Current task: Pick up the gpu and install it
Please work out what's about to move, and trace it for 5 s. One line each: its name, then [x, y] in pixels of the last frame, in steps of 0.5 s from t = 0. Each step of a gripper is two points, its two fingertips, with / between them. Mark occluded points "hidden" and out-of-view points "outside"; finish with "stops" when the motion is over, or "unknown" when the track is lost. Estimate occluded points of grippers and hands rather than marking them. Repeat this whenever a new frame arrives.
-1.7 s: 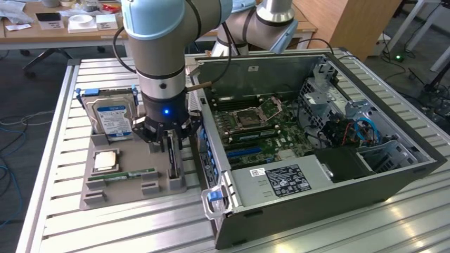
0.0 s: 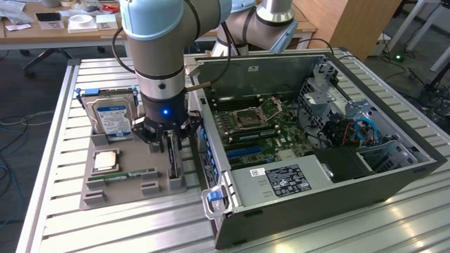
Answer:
black graphics card: [172, 153] [172, 153] [172, 153] [172, 153] [172, 153] [172, 153] [172, 153] [172, 153] [172, 151] [171, 148] [170, 143]
gripper: [179, 147]/[163, 150] [179, 147]/[163, 150] [179, 147]/[163, 150] [175, 148]/[166, 149] [174, 148]/[167, 149] [174, 148]/[167, 149] [174, 148]/[167, 149] [174, 148]/[167, 149] [174, 146]/[167, 147] [174, 143]/[167, 144] [174, 138]/[166, 139]

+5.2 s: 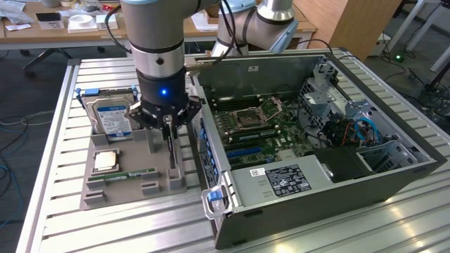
black graphics card: [170, 141] [170, 135] [169, 127] [168, 120] [168, 113] [167, 108] [167, 103] [167, 99] [166, 95] [166, 90] [166, 86]
gripper: [174, 136]/[166, 137] [173, 130]/[165, 131] [173, 123]/[164, 124] [172, 116]/[164, 116] [172, 109]/[163, 110] [171, 103]/[162, 104] [171, 99]/[162, 100] [170, 95]/[161, 96] [170, 92]/[161, 93] [170, 88]/[160, 89] [170, 83]/[160, 84]

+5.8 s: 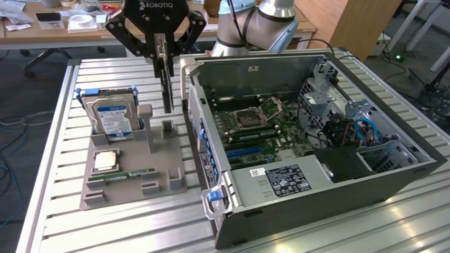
black graphics card: [165, 79] [165, 77] [166, 77] [170, 76] [176, 75] [187, 73] [199, 72] [214, 71] [226, 69] [231, 69] [235, 68]
gripper: [169, 74]/[159, 75] [169, 74]/[159, 74] [170, 73]/[160, 74] [175, 73]/[165, 73] [182, 72]/[173, 73] [191, 71]/[181, 71] [199, 70]/[190, 70] [220, 67]/[211, 68] [227, 66]/[218, 67] [231, 66]/[222, 66] [235, 65]/[226, 66]

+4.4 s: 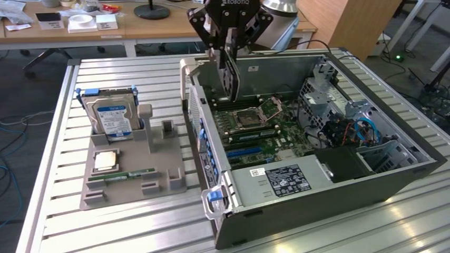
black graphics card: [230, 69] [234, 68] [238, 68] [242, 68] [247, 67] [252, 67] [257, 66] [262, 65] [266, 65] [270, 65] [275, 64]
gripper: [230, 66]/[222, 66] [234, 65]/[226, 66] [238, 65]/[229, 66] [242, 65]/[234, 65] [247, 64]/[239, 65] [252, 63]/[244, 64] [256, 63]/[248, 63] [261, 62]/[253, 63] [265, 62]/[258, 62] [270, 61]/[262, 62] [274, 61]/[267, 61]

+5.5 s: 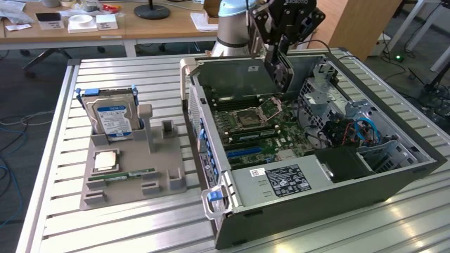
black graphics card: [279, 64] [284, 63] [288, 63] [292, 62] [297, 62] [300, 61] [303, 61] [307, 61] [310, 60] [313, 60] [315, 60]
gripper: [279, 60]/[272, 60] [284, 59]/[277, 60] [289, 59]/[282, 59] [294, 58]/[287, 59] [299, 58]/[292, 58] [303, 57]/[296, 58] [306, 57]/[299, 57] [309, 56]/[302, 57] [311, 56]/[304, 57] [312, 56]/[305, 57] [316, 56]/[309, 56]

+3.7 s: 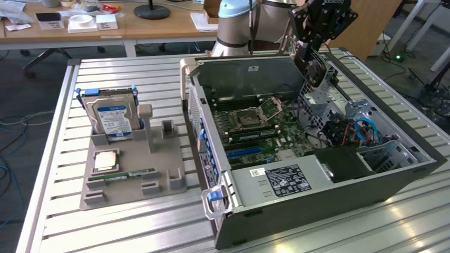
black graphics card: [308, 60] [311, 60] [314, 60] [317, 60] [319, 60] [323, 60] [326, 60] stops
gripper: [310, 56]/[304, 57] [311, 56]/[304, 57] [313, 56]/[306, 56] [318, 56]/[311, 56] [323, 55]/[316, 56] [327, 56]/[320, 56] stops

